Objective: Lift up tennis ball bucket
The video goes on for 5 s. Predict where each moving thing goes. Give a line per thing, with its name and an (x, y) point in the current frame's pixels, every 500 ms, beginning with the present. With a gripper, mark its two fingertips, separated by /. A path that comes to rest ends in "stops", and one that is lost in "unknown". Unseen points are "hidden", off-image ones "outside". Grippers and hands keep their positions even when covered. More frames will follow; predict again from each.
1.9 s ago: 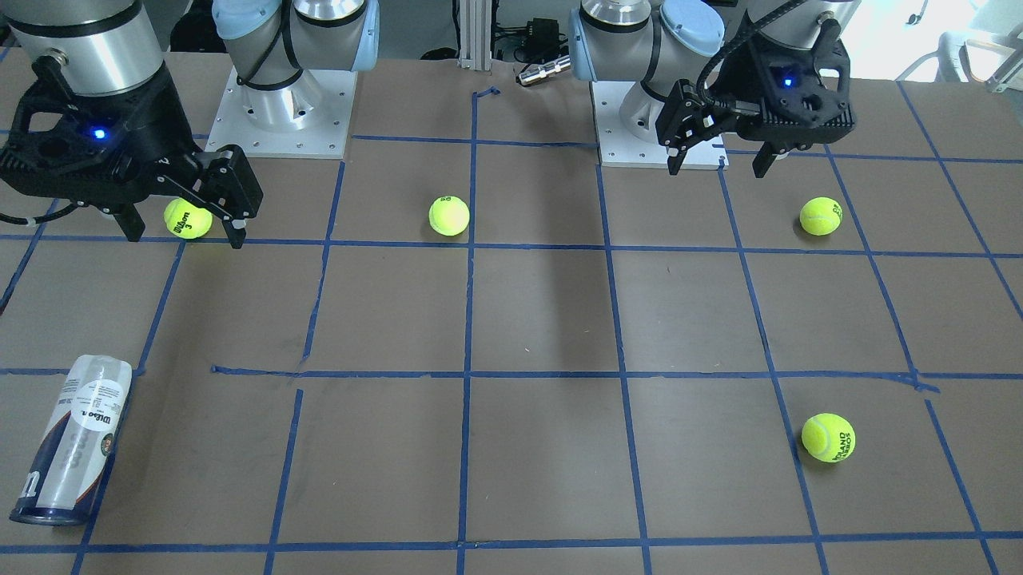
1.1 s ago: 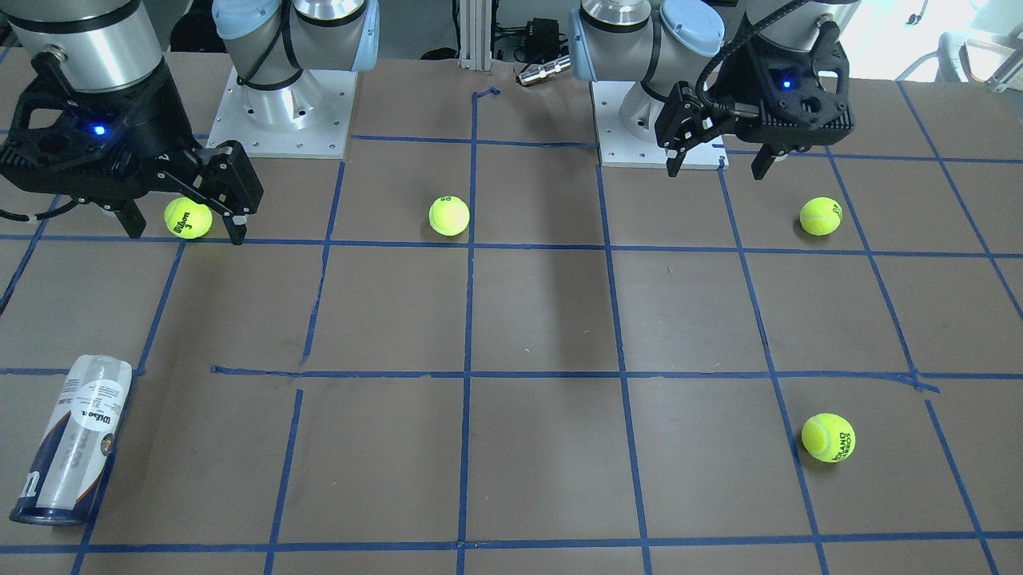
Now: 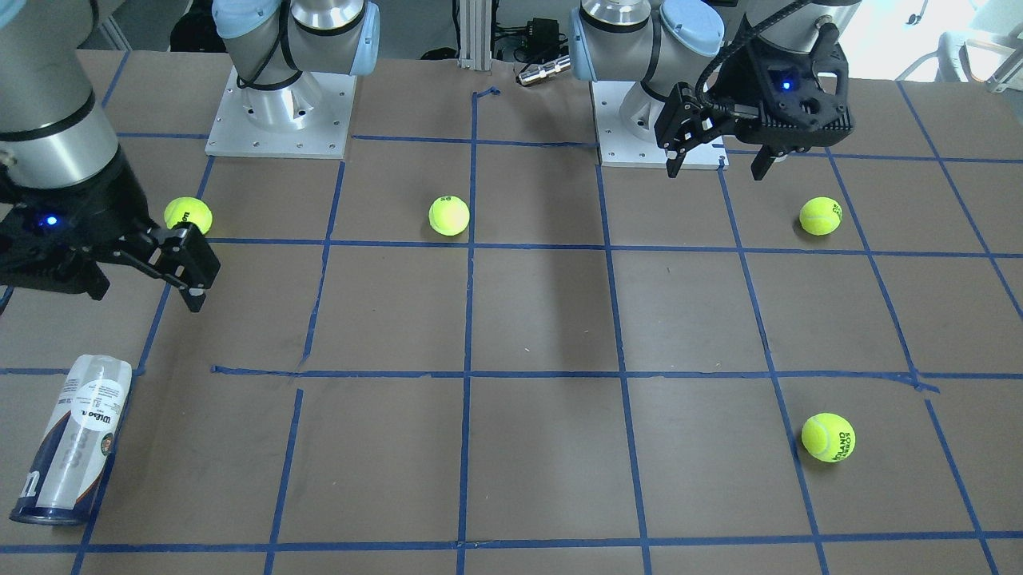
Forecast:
white and navy tennis ball can: (74, 439) (74, 439) (74, 439) (74, 439) (74, 440) (74, 441) (89, 441) (167, 441) (258, 443) (362, 446) (465, 450)
robot's left gripper: (750, 176)/(672, 175) (750, 177)/(672, 176) (750, 177)/(672, 176) (751, 177)/(673, 176) (751, 178)/(673, 177) (753, 178)/(676, 177) (765, 179)/(688, 179) (790, 184)/(715, 188) (796, 186)/(721, 191) (803, 187)/(729, 192) (809, 187)/(734, 193)
robot's right gripper: (198, 300)/(109, 290) (119, 387)/(40, 374) (97, 418)/(20, 415) (105, 430)/(35, 429) (124, 434)/(58, 433) (119, 435)/(61, 434) (125, 437)/(68, 438) (191, 431)/(129, 439) (308, 428)/(245, 440) (414, 436)/(354, 452) (515, 423)/(476, 461)

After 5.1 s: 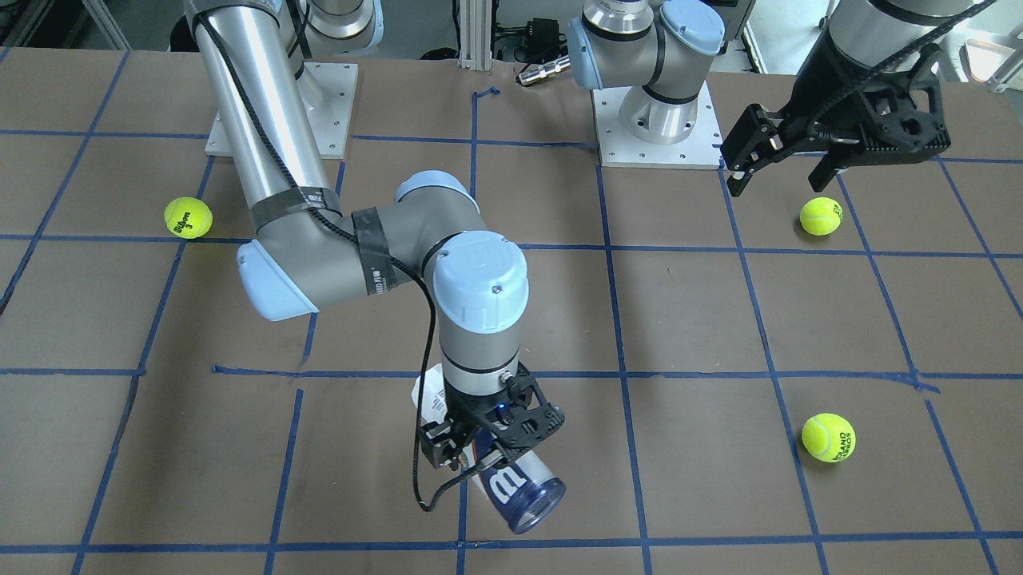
white and navy tennis ball can: (486, 450) (493, 456) (500, 461) stops
robot's left gripper: (810, 187)/(735, 193) (812, 190)/(736, 194) (812, 191)/(736, 194) (814, 194)/(738, 198) (800, 238)/(724, 235) (740, 349)/(674, 336) (681, 437)/(626, 419) (634, 476)/(587, 459) (601, 477)/(557, 462) (593, 493)/(551, 479) (576, 496)/(534, 486)
robot's right gripper: (520, 421)/(487, 463) (528, 421)/(523, 474) (543, 430)/(546, 477) (530, 412)/(529, 467) (456, 391)/(419, 450) (315, 347)/(228, 377) (227, 264)/(130, 262) (256, 213)/(165, 211) (265, 210)/(176, 209) (266, 210)/(178, 209) (260, 209)/(173, 203)

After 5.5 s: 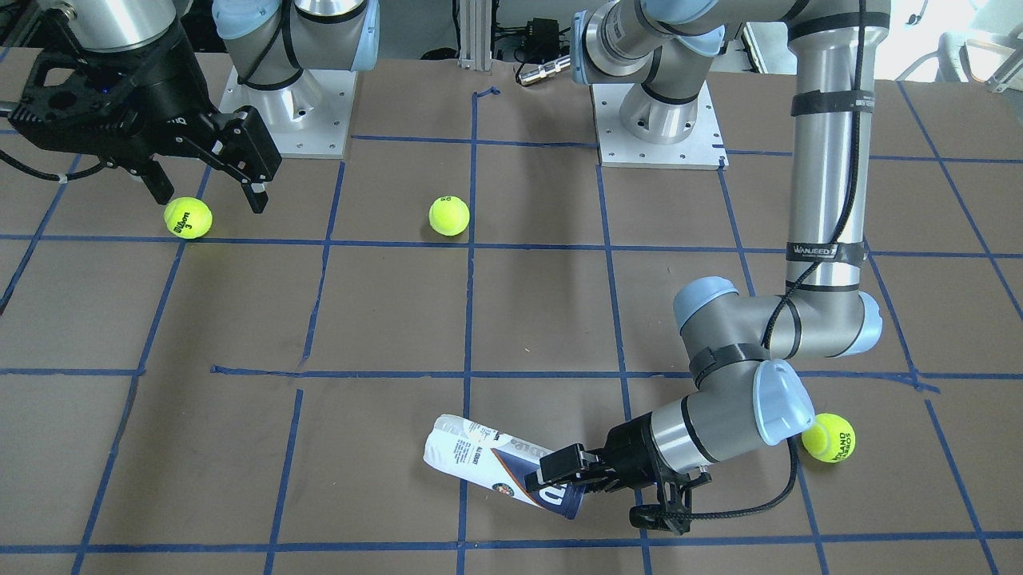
white and navy tennis ball can: (505, 465) (531, 476) (557, 488) (570, 489) (572, 481) (574, 472) (577, 472) (582, 480) (586, 489) (580, 479) (566, 453)
robot's left gripper: (553, 487)/(527, 488) (545, 492)/(542, 493) (584, 513)/(584, 513) (614, 507)/(614, 507) (595, 483)/(595, 483) (563, 476)/(563, 476) (556, 461)/(556, 461) (563, 461)/(541, 457) (550, 455)/(550, 455) (539, 435)/(539, 435) (527, 400)/(527, 400)

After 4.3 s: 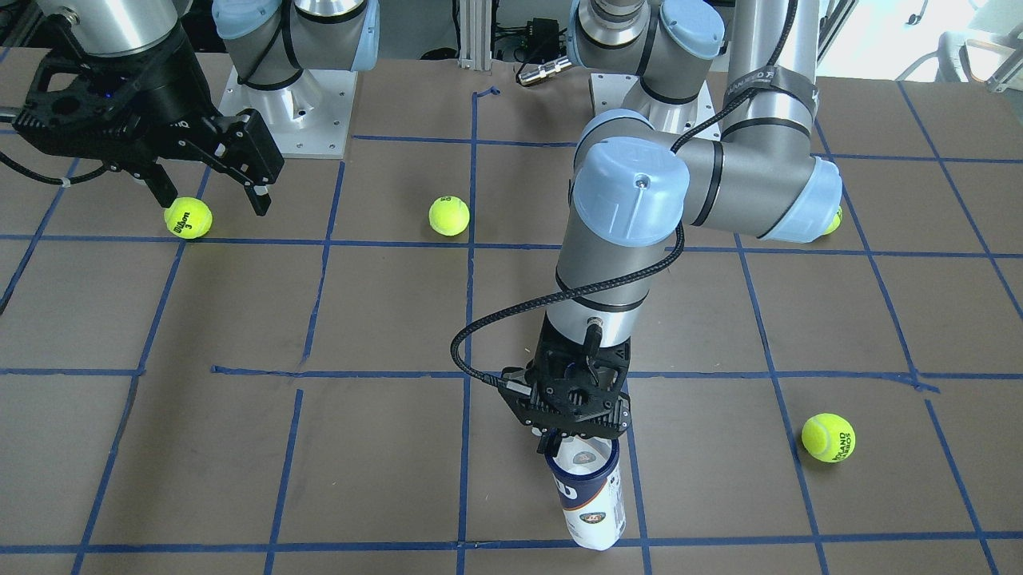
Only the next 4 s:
white and navy tennis ball can: (588, 494) (569, 460) (564, 446) (559, 434) (555, 422) stops
robot's left gripper: (548, 451)/(548, 451) (529, 410)/(529, 410) (523, 395)/(523, 395) (522, 395)/(520, 395) (551, 393)/(496, 380) (587, 348)/(511, 333) (680, 282)/(600, 274) (748, 215)/(668, 216) (772, 199)/(693, 203)

